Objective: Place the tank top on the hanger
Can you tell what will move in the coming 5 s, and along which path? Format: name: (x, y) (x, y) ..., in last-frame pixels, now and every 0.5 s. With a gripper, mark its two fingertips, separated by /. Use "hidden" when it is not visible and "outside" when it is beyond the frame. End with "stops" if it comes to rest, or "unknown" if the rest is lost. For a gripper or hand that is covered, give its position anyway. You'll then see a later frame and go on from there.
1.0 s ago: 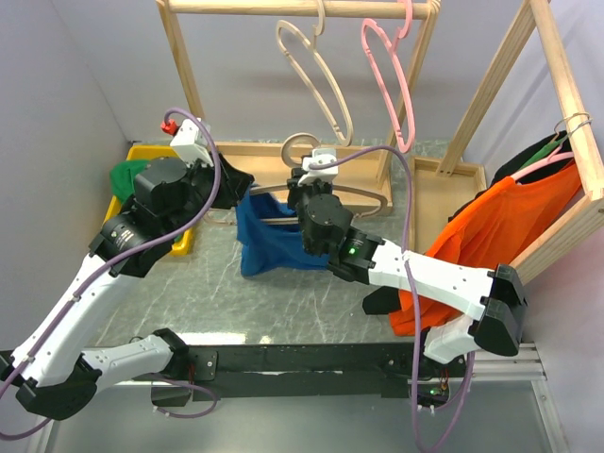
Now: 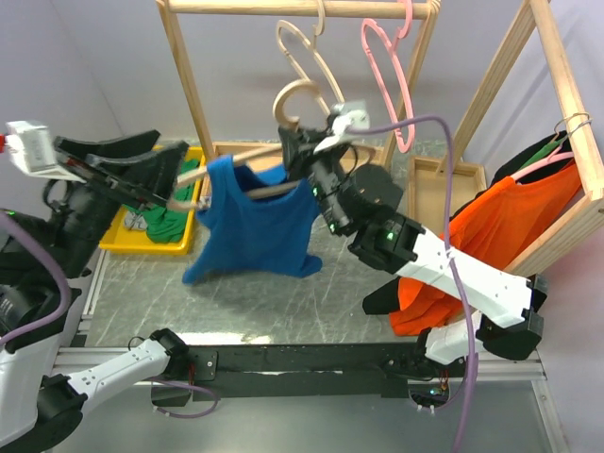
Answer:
blue tank top: (257, 223) (257, 256) (257, 278) (257, 279) (258, 273) (260, 259) (244, 216) (242, 176) (243, 153) (243, 152) (240, 148)
beige hanger: (275, 166) (284, 209) (286, 236) (286, 237) (277, 232) (256, 218) (229, 156) (220, 106) (222, 78) (222, 77) (216, 71)
robot's left gripper: (160, 130)/(187, 139) (218, 204)/(241, 217) (235, 238)/(252, 251) (245, 248)/(256, 256) (255, 254)/(255, 254) (233, 239)/(234, 239) (216, 178)/(217, 178) (206, 112)/(207, 112) (208, 97)/(209, 97) (206, 96)/(207, 96) (205, 93)/(206, 93)
robot's right gripper: (280, 127)/(287, 126) (280, 193)/(286, 191) (285, 206)/(290, 204) (285, 207)/(290, 205) (283, 208)/(300, 200) (300, 211)/(325, 206) (298, 228)/(322, 223) (294, 235)/(317, 229) (290, 236)/(313, 229) (283, 241)/(306, 232) (282, 242)/(305, 233)

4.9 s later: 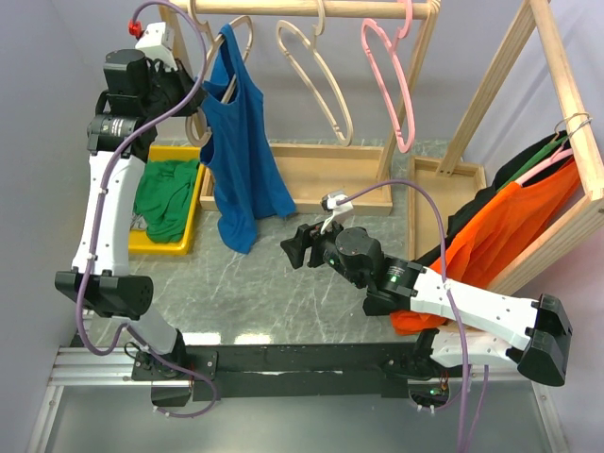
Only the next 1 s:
robot's left gripper: (204, 93)/(205, 93) (189, 99)/(216, 98) (165, 108)/(201, 106)

